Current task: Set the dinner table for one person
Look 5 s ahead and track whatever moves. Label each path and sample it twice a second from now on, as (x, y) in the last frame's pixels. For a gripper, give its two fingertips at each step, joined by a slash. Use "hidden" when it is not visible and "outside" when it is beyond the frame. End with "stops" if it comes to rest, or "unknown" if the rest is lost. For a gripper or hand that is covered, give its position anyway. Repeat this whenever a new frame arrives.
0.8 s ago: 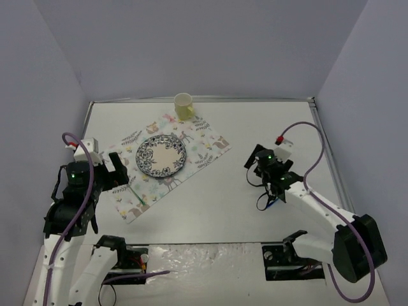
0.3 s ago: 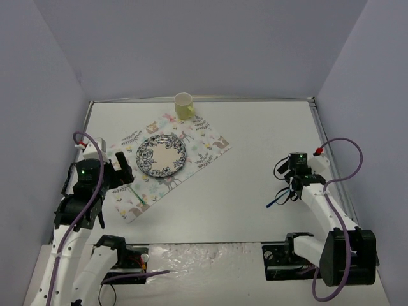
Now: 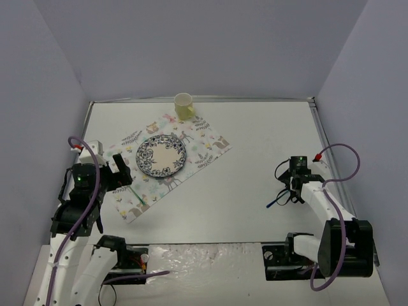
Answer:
iridescent metal spoon: (285, 194) (285, 194) (285, 194) (284, 194) (281, 192) (257, 164) (223, 141) (201, 131) (197, 132) (198, 134) (199, 136)
robot's left gripper: (105, 173)/(129, 168) (104, 173)/(129, 168) (103, 174)/(127, 168) (103, 174)/(127, 168) (103, 174)/(127, 168) (101, 174)/(126, 168) (98, 175)/(122, 167) stops
robot's right gripper: (287, 183)/(298, 195) (285, 190)/(292, 196) (284, 192)/(288, 195) (281, 191)/(285, 194) (281, 192)/(281, 192) (258, 161)/(258, 161) (217, 136)/(217, 136) (200, 132)/(200, 132) (197, 134)/(197, 134) (200, 137)/(200, 137) (200, 139)/(201, 139)

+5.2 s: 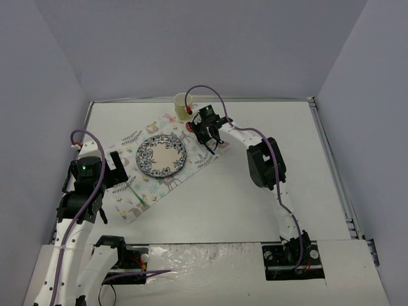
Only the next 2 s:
robot's left gripper: (98, 176)/(122, 169) (97, 177)/(121, 169) (77, 172)/(105, 164) (73, 191)/(103, 185) (64, 202)/(94, 194)
robot's right gripper: (199, 140)/(202, 138) (208, 131)/(224, 122) (261, 123)/(288, 123) (291, 147)/(320, 150) (301, 159)/(329, 163)

